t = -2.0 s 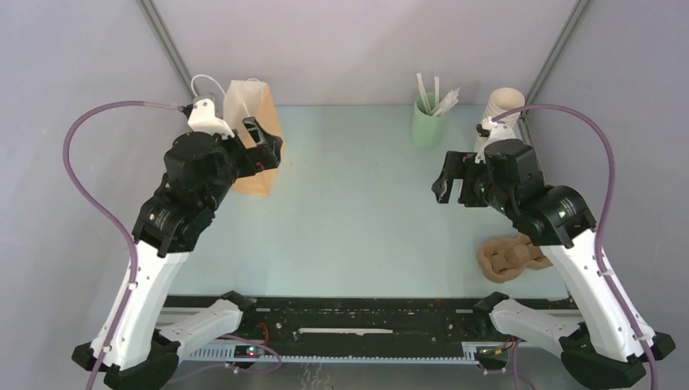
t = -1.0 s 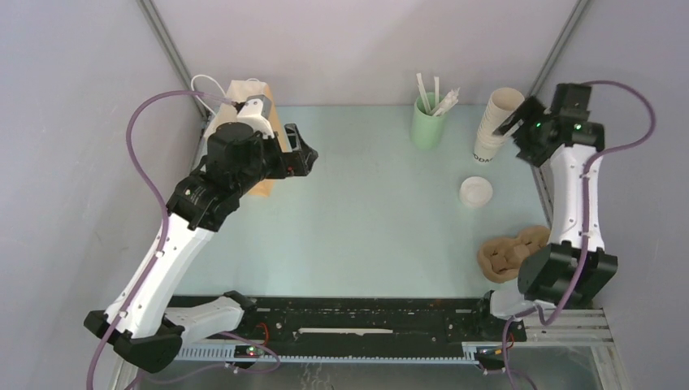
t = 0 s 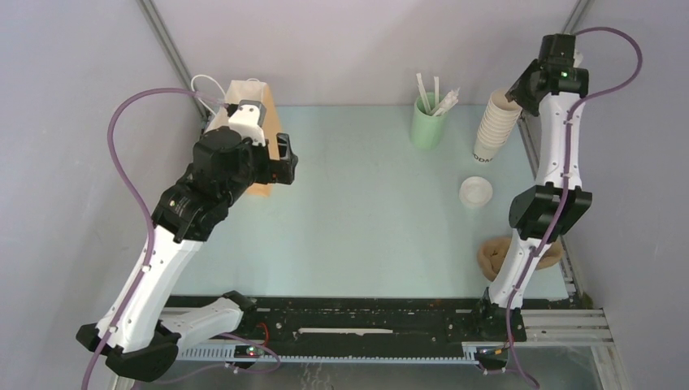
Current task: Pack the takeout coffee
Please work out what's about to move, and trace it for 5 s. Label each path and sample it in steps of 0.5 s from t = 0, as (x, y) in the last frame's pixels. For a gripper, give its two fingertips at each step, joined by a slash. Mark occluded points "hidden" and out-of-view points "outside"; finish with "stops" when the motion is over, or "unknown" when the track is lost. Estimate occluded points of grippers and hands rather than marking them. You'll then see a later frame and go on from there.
white paper cup: (502, 111) (502, 111) (502, 111) (505, 102) (478, 99) (412, 134) (381, 191) (367, 217) stops
robot's left gripper: (259, 152)/(295, 157) (261, 152)/(297, 157) (261, 152)/(297, 158) (263, 153)/(299, 159) (265, 154)/(301, 160) (274, 163)/(308, 163) (278, 166)/(311, 165) (279, 168)/(312, 168) (277, 171)/(311, 175) (279, 172)/(312, 179) (280, 172)/(313, 180)
robot's right gripper: (513, 101)/(527, 110) (515, 99)/(529, 106) (517, 102)/(524, 106) (524, 102)/(524, 102) (547, 74)/(547, 74) (398, 167)/(398, 167) (382, 201)/(382, 201) (437, 165)/(456, 169) (490, 191)/(500, 197) (491, 187)/(497, 190) (491, 190)/(494, 191)

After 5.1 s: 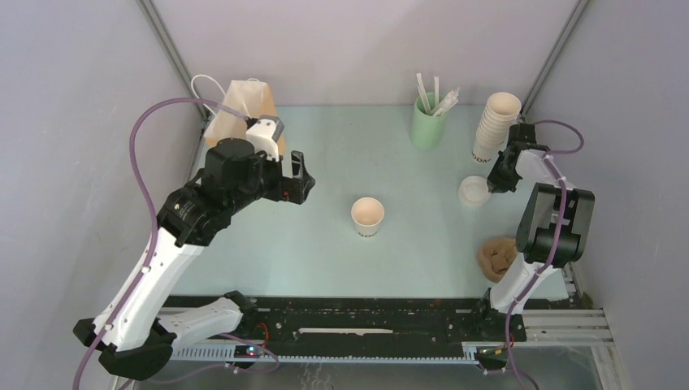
white plastic lid: (474, 190) (472, 187) (474, 185) (428, 189) (382, 192) (371, 193) (375, 188) (375, 154) (374, 110) (378, 113) (378, 118)
robot's left gripper: (279, 172)/(313, 180) (280, 172)/(314, 181) (281, 172)/(314, 181) (305, 173)/(336, 179) (345, 187)/(369, 187) (351, 189)/(360, 189) (354, 190)/(354, 190) (369, 129)/(369, 129) (373, 116)/(373, 116) (379, 123)/(379, 123) (379, 126)/(379, 126)
robot's right gripper: (491, 190)/(491, 190) (489, 190)/(489, 190) (491, 187)/(491, 187) (446, 171)/(446, 171) (393, 187)/(393, 187) (391, 191)/(391, 191) (384, 189)/(393, 188) (405, 141)/(410, 153) (395, 108)/(385, 127) (386, 108)/(376, 128) (386, 111)/(379, 130)

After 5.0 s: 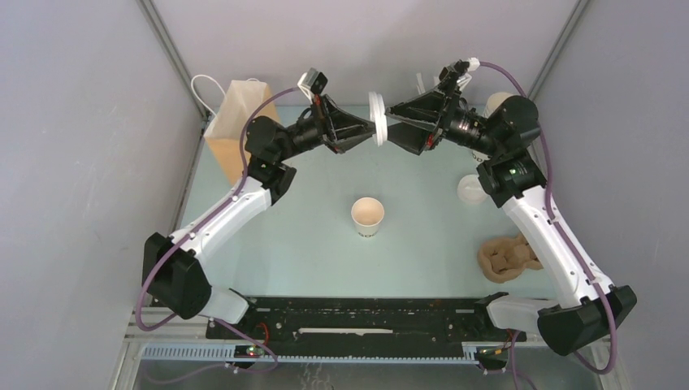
white plastic lid: (378, 119) (382, 117) (382, 117) (381, 117) (380, 116) (377, 116) (376, 117) (376, 119) (371, 142) (363, 192) (369, 210)
robot's left gripper: (379, 127)/(379, 127) (379, 127)/(379, 127) (378, 126)/(378, 126) (377, 126)/(377, 126) (377, 126)/(377, 126) (376, 125)/(376, 125) (375, 126)/(375, 126) (372, 129)/(371, 127) (331, 153)/(337, 137) (298, 195)/(318, 179) (302, 206)/(323, 192)
robot's right gripper: (387, 111)/(380, 130) (396, 113)/(387, 131) (392, 110)/(383, 130) (388, 111)/(379, 132) (388, 107)/(379, 130) (387, 104)/(377, 127) (385, 106)/(377, 129) (383, 109)/(376, 130) (387, 120)/(388, 137) (352, 203)/(377, 192) (363, 211)/(386, 196)

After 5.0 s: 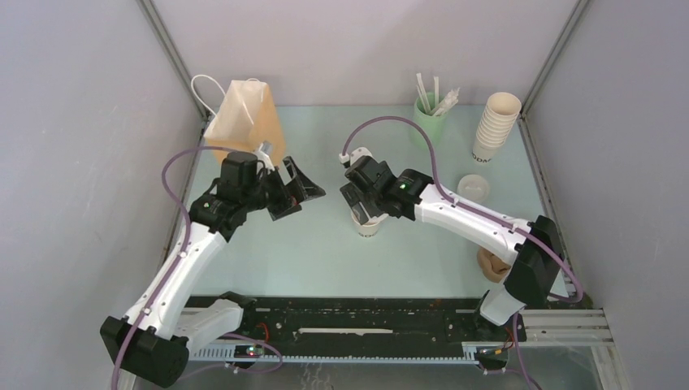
robot's left gripper: (302, 206)/(323, 192) (303, 209)/(324, 195) (303, 209)/(324, 195) (302, 209)/(324, 195) (302, 209)/(324, 195) (304, 209)/(326, 196) (337, 212)/(353, 201) (346, 215)/(357, 208) (348, 217)/(355, 212) (347, 218)/(354, 214) (339, 218)/(355, 209)
robot's right gripper: (363, 211)/(386, 196) (359, 213)/(381, 198) (359, 214)/(381, 200) (359, 214)/(381, 200) (358, 216)/(381, 201) (356, 214)/(381, 198) (387, 192)/(406, 194) (378, 202)/(388, 208) (376, 211)/(384, 217) (378, 212)/(389, 223) (379, 209)/(397, 218)

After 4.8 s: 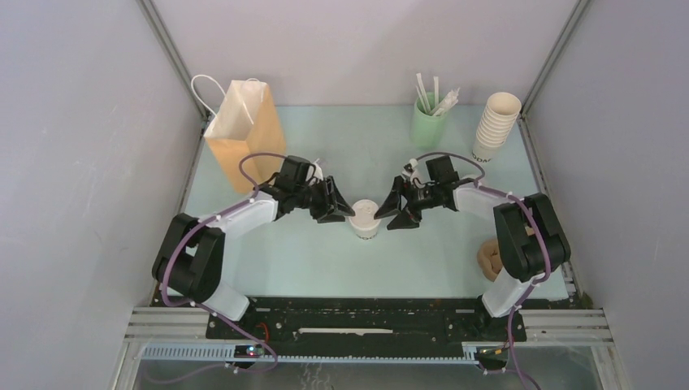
white paper cup: (365, 219) (367, 218) (367, 218) (376, 201) (385, 184) (395, 168) (400, 149) stops
white plastic lid: (365, 214) (367, 213) (367, 213) (376, 196) (385, 179) (395, 162) (401, 142) stops
robot's left gripper: (345, 219)/(353, 213) (323, 210)/(347, 200) (284, 223)/(311, 213) (282, 227)/(309, 216) (282, 227)/(309, 216) (282, 230)/(310, 220) (281, 223)/(310, 217) stops
robot's right gripper: (375, 217)/(387, 227) (361, 200)/(387, 194) (359, 214)/(384, 198) (356, 219)/(380, 204) (358, 218)/(379, 204) (384, 170)/(407, 163) (390, 146)/(416, 142) (424, 107)/(454, 110) (518, 92)/(538, 101) (515, 107)/(523, 110) (515, 107)/(521, 109)

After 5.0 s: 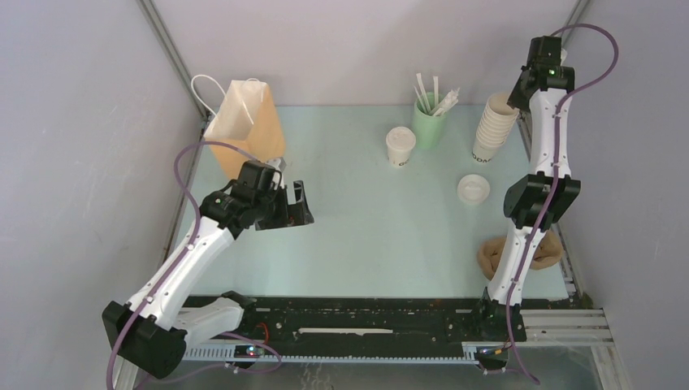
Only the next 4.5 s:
white paper cup: (500, 114) (498, 112) (501, 106) (508, 97) (510, 96) (395, 158) (365, 219) stops
robot's right gripper: (515, 107)/(521, 109) (516, 108)/(516, 108) (522, 102)/(522, 102) (529, 95)/(529, 95) (546, 86)/(546, 86) (407, 159)/(407, 159) (374, 213)/(374, 213) (390, 180)/(408, 177) (483, 187)/(494, 193) (485, 192)/(490, 195)

